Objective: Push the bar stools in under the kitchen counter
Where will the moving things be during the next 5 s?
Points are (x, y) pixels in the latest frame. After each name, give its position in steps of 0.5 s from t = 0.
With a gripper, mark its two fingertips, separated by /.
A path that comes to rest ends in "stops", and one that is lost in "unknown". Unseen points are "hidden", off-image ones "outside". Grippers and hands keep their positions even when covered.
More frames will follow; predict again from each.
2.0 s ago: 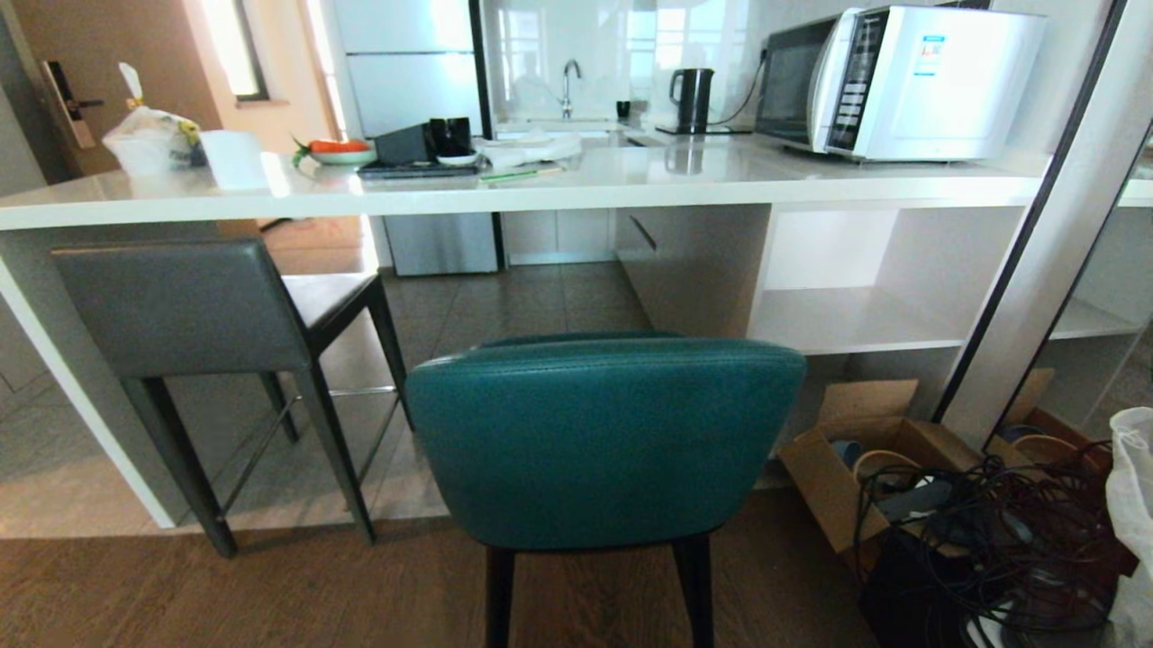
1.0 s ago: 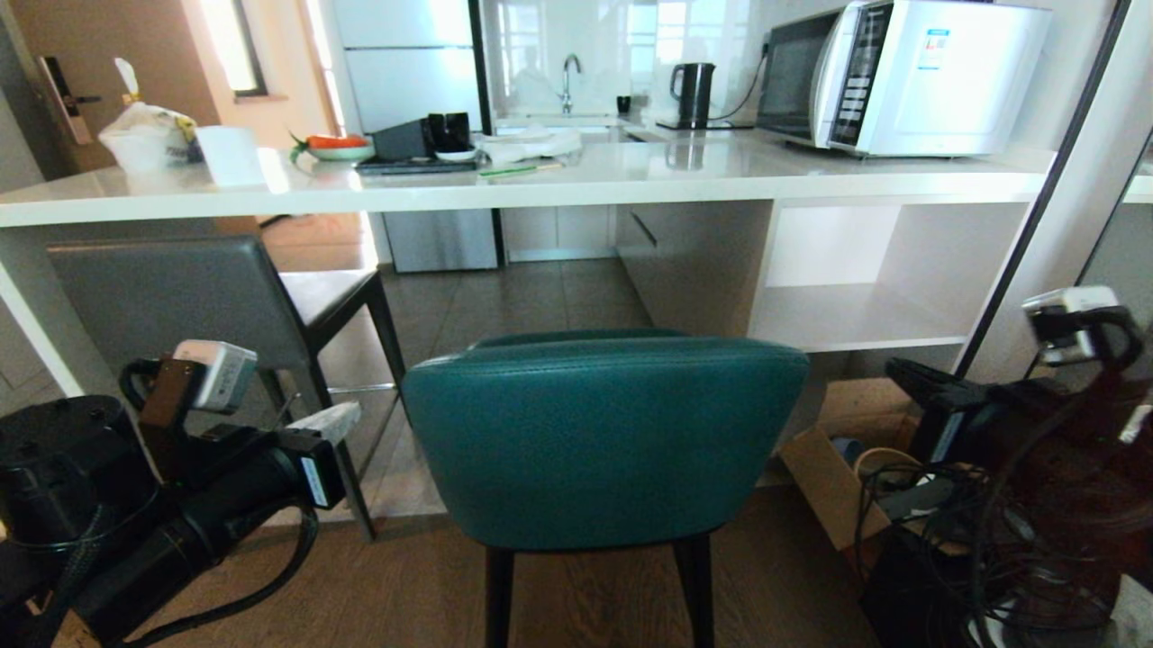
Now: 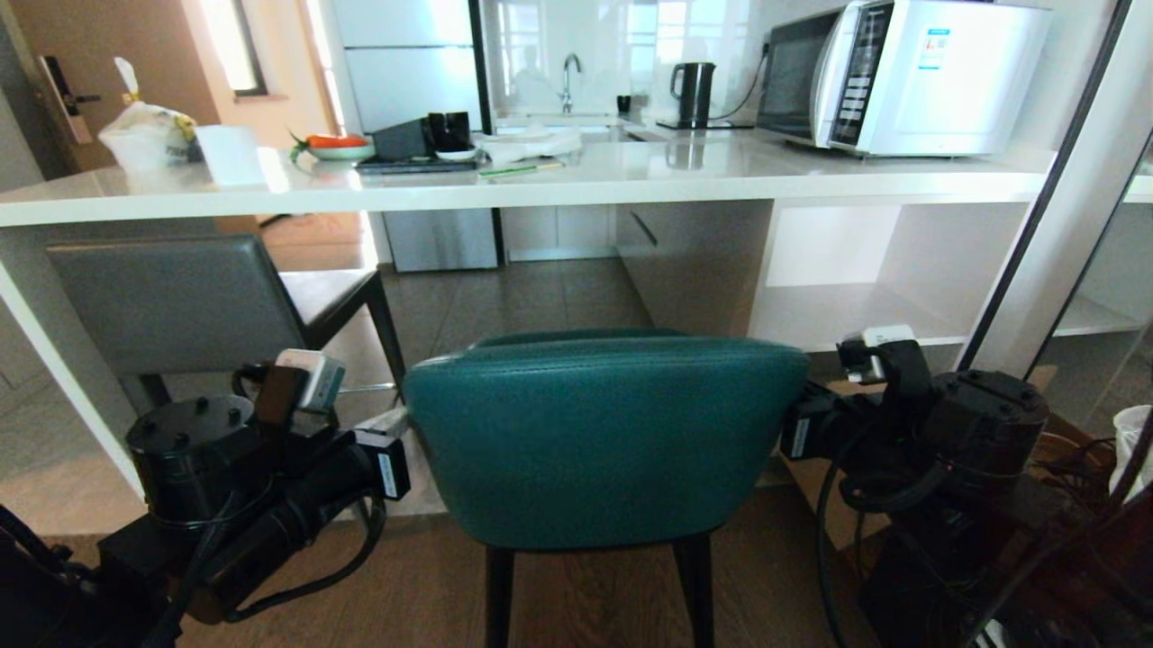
teal padded bar stool: (602, 468) (597, 462) (591, 455) (588, 450) (589, 448) (588, 435) (587, 424) (602, 432) (608, 454) (616, 465) (611, 464)
robot's left gripper: (414, 404)/(417, 404) (421, 388)/(424, 389) (429, 389)/(431, 389) (433, 388)/(435, 389) (434, 389)/(436, 390) (432, 387)/(435, 388) (427, 395)/(430, 396) (437, 378)/(440, 379) (434, 400)/(436, 401) (470, 471)/(473, 472) (448, 458)/(450, 459)
robot's right gripper: (785, 369)/(787, 368) (772, 357)/(775, 357) (747, 348)/(749, 347) (746, 352)/(749, 352) (746, 353)/(748, 352) (745, 348)/(747, 347) (747, 357)/(750, 356) (762, 344)/(765, 343) (770, 371)/(773, 370) (777, 386)/(780, 385) (761, 391)/(764, 390)

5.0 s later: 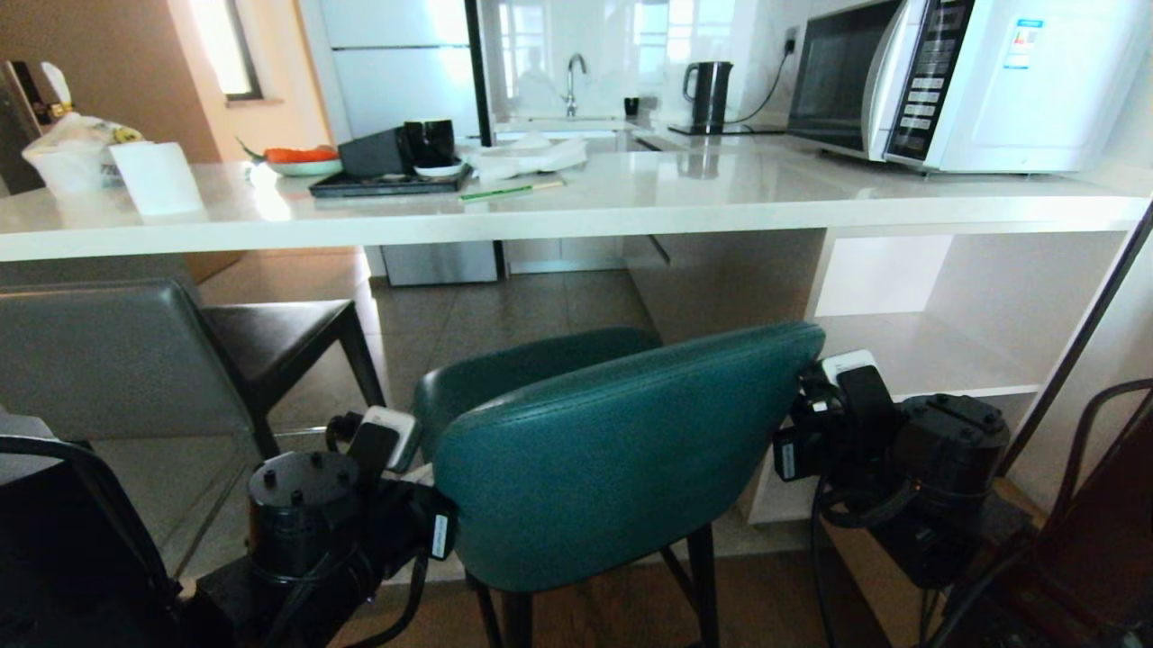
teal padded bar stool: (611, 464) (583, 452) (566, 445) (566, 445) (563, 443) (552, 437) (541, 431) (535, 429) stops
robot's left gripper: (448, 458)/(450, 459) (381, 391)/(383, 391) (373, 392)/(376, 392) (380, 408)/(383, 408) (387, 386)/(390, 386) (377, 369)/(380, 369) (368, 370)/(371, 369) stops
robot's right gripper: (761, 391)/(764, 390) (713, 407)/(716, 406) (759, 376)/(762, 375) (768, 333)/(771, 332) (728, 333)/(731, 332) (687, 361)/(689, 360) (712, 345)/(714, 345) (709, 344)/(711, 343) (693, 333)/(695, 333) stops

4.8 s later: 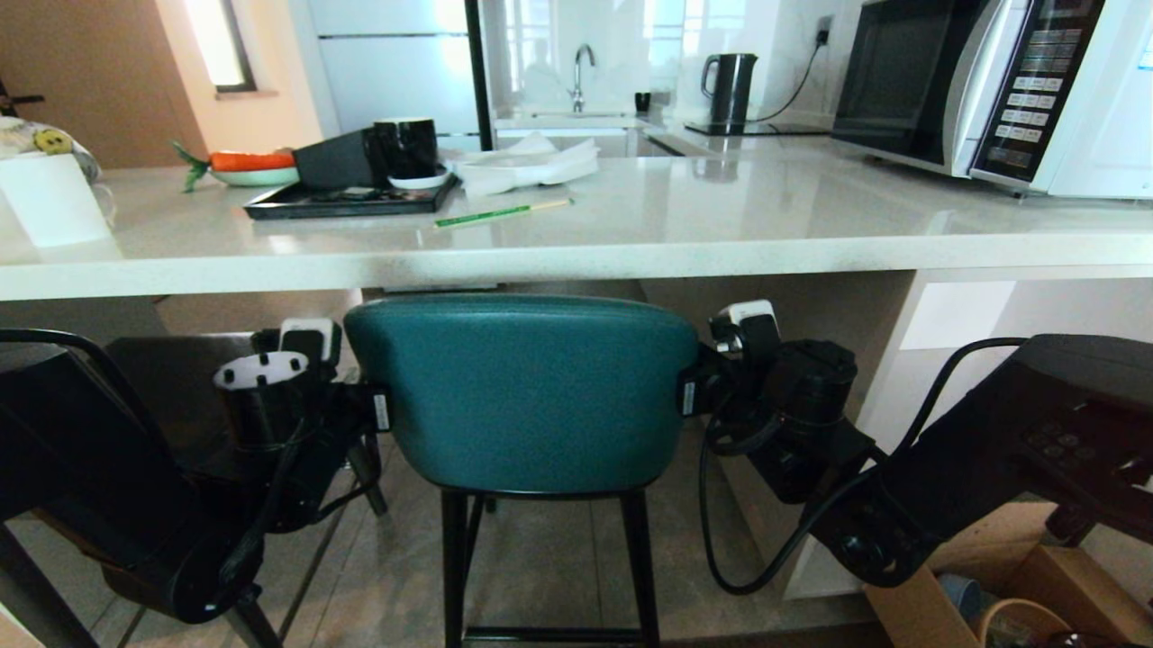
robot's left gripper: (364, 364)/(367, 364) (364, 364)/(367, 364) (363, 378)/(366, 378) (293, 361)/(297, 361) (65, 344)/(69, 343) outside outside outside outside outside outside
robot's right gripper: (688, 337)/(690, 336) (684, 342)/(686, 342) (688, 358)/(690, 358) (776, 362)/(779, 362) (1025, 338)/(1029, 339) outside outside stops

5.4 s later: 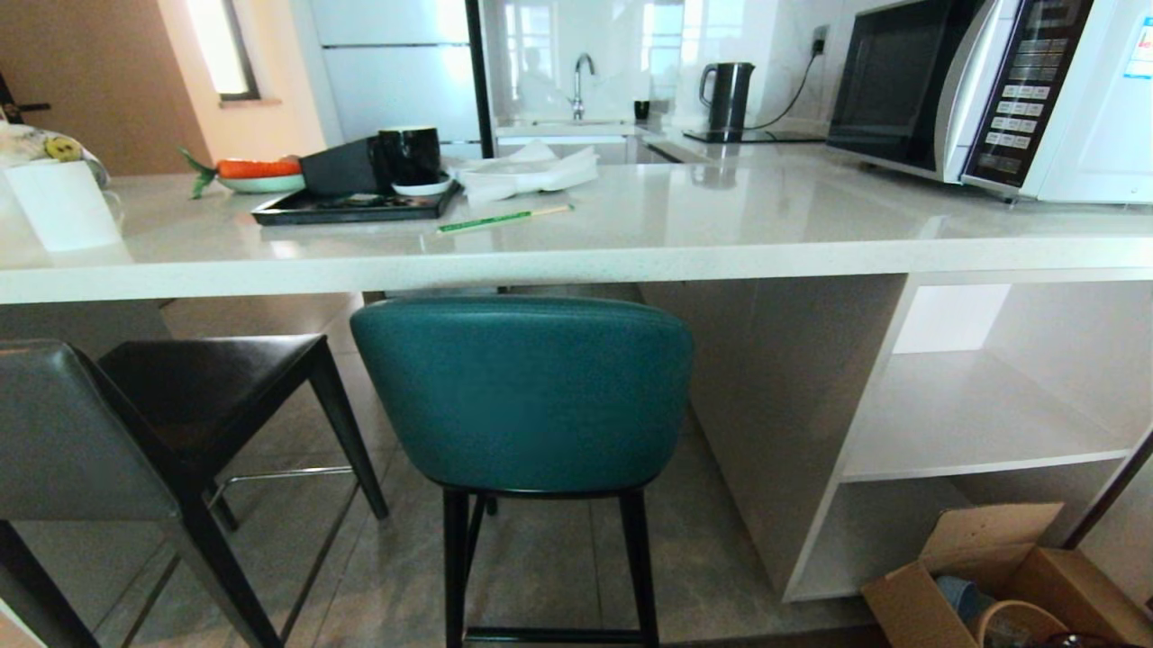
teal padded bar stool: (528, 428) (528, 428) (528, 428) (528, 428) (528, 428) (528, 428) (528, 428) (528, 431) (530, 445) (536, 475) (539, 460)

